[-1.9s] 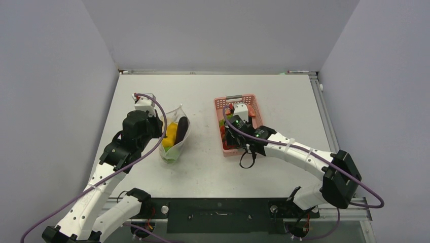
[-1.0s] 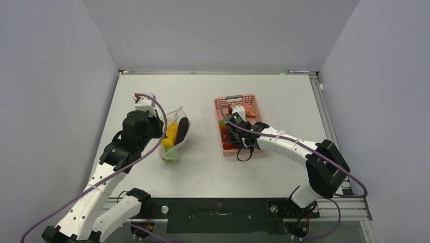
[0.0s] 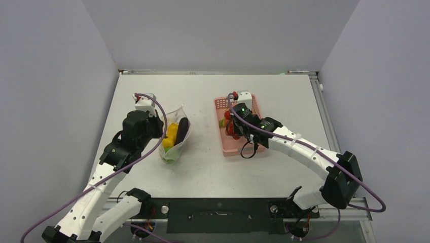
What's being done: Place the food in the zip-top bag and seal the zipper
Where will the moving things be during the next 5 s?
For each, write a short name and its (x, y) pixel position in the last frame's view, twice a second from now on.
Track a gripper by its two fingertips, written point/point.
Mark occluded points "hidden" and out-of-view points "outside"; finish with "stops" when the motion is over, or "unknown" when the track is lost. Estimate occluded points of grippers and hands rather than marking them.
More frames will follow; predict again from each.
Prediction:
clear zip-top bag: (175, 134) (175, 134) (175, 134) (175, 134) (174, 136) (173, 137) (171, 138) (168, 140) stops
bunch of red berries: (234, 124) (218, 114) (200, 115) (179, 123) (177, 126) (174, 129) (173, 133) (174, 137) stops
yellow bell pepper: (170, 135) (170, 135) (170, 135) (170, 136) (169, 138) (168, 139) (165, 142) (160, 143) (155, 145) (156, 148) (158, 151)
round green vegetable: (172, 154) (172, 154) (172, 154) (172, 154) (171, 155) (170, 155) (168, 156) (163, 157) (159, 158) (165, 157) (172, 157)
robot's right gripper: (236, 124)/(238, 123) (221, 115)/(223, 114) (204, 116)/(207, 115) (185, 123)/(188, 122) (178, 128)/(180, 126) (173, 129)/(175, 127) (172, 136)/(175, 134) (170, 142)/(172, 140) (174, 142)/(176, 141) (173, 127)/(175, 126) (167, 124)/(169, 124)

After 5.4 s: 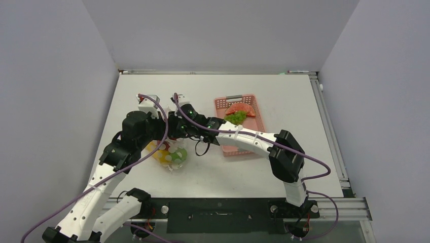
clear zip-top bag: (169, 144) (169, 147) (169, 149) (170, 148) (171, 147) (171, 147) (174, 144) (182, 137) (187, 136) stops
bunch of red berries: (171, 136) (171, 139) (172, 141) (173, 140) (175, 139) (175, 139) (177, 137) (182, 132) (187, 130) stops
yellow bell pepper: (159, 154) (159, 157) (159, 160) (159, 159) (159, 158) (159, 158) (164, 153) (174, 144) (177, 141) stops
round green vegetable: (178, 156) (177, 162) (176, 166) (175, 165) (173, 165) (173, 164) (177, 162) (186, 157) (190, 153) stops
robot's right gripper: (164, 133)/(166, 133) (170, 146)/(172, 145) (169, 144)/(176, 139) (175, 131)/(187, 124) (190, 136)/(202, 131) (192, 137)/(199, 136) (190, 134)/(191, 133) (195, 120)/(197, 120) (203, 124)/(205, 124) (198, 119)/(213, 114) (213, 107)/(233, 104)

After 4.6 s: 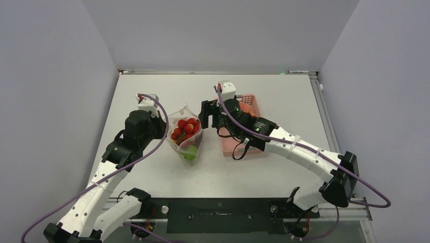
bunch of green grapes: hidden (233, 119) (233, 119) (233, 119) (233, 119) (232, 118) (232, 117) (231, 113) (229, 108) (217, 107) (203, 110)
robot's right gripper: (200, 116)/(218, 111) (219, 107)/(239, 105) (232, 113)/(251, 114) (232, 114)/(249, 118) (231, 116)/(245, 120) (233, 114)/(242, 118) (237, 115)/(239, 116) (240, 109)/(243, 110) (236, 104)/(239, 104) (225, 99)/(229, 98) (206, 104)/(209, 103)

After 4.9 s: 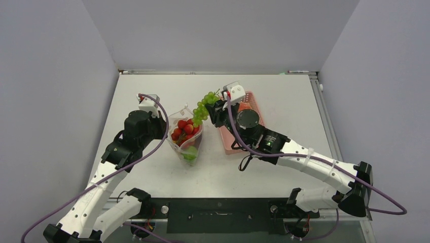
bunch of green grapes: (205, 108) (187, 120) (184, 136) (183, 142) (185, 142) stops
robot's right gripper: (208, 104)/(211, 102) (188, 115)/(191, 112) (178, 133)/(180, 130) (182, 138)/(184, 135) (181, 144)/(190, 133) (180, 132)/(195, 121) (201, 116)/(217, 110) (204, 122)/(220, 116) (205, 128)/(219, 123) (197, 134)/(209, 129) (197, 138)/(204, 135)

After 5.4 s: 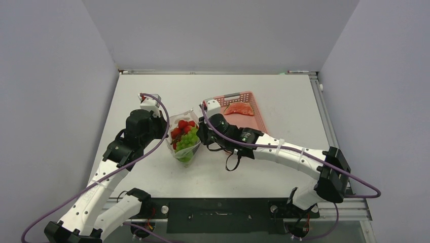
robot's right gripper: (197, 134)/(199, 133) (199, 127)/(201, 126) (202, 125)/(204, 124) (201, 127)/(207, 124) (208, 115)/(227, 109) (231, 101)/(251, 100) (231, 107)/(250, 105) (230, 106)/(248, 102) (228, 105)/(245, 101) (229, 104)/(246, 101) (228, 110)/(245, 107)

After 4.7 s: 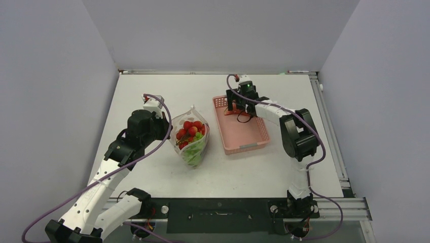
watermelon slice: (239, 111) (234, 120) (232, 122) (232, 122) (232, 122) (232, 121) (236, 116) (238, 106) (225, 105) (203, 121) (200, 131)
robot's right gripper: (230, 106)/(247, 103) (224, 116)/(242, 112) (226, 116)/(244, 111) (231, 123)/(248, 118) (232, 128)/(249, 123) (233, 127)/(245, 124) (239, 127)/(249, 125) (242, 116)/(253, 114) (232, 115)/(243, 111) (217, 130)/(227, 121) (214, 130)/(220, 119)

